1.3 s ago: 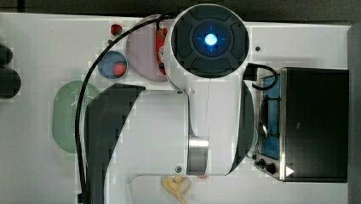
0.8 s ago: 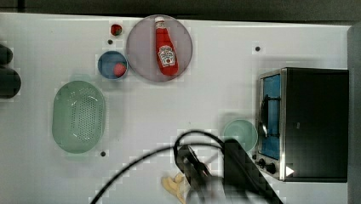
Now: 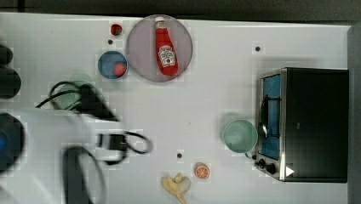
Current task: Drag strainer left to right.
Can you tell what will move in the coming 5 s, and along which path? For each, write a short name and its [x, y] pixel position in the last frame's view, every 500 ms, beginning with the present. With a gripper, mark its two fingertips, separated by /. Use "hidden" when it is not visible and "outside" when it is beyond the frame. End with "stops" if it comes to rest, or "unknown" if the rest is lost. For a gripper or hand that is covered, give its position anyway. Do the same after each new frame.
green oval strainer: [79, 117] [79, 117] [79, 117] [79, 117] [84, 118] [90, 118] [105, 117] [125, 118] [146, 120] [171, 120] [196, 120]
gripper: [120, 146]/[98, 119] [75, 153]/[64, 126] [70, 137]/[67, 112] [89, 132]/[89, 109] [99, 133]/[100, 110] [108, 132]/[109, 110] [122, 132]/[124, 109] [140, 131]/[143, 109] [165, 132]/[166, 109] [191, 130]/[192, 108] [210, 134]/[212, 112]

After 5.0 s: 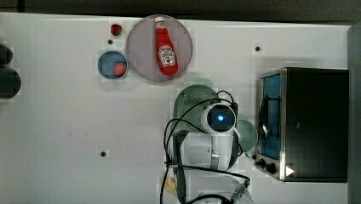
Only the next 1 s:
gripper: [210, 134]/[212, 112] [211, 130]/[211, 108] [204, 135]/[196, 109]

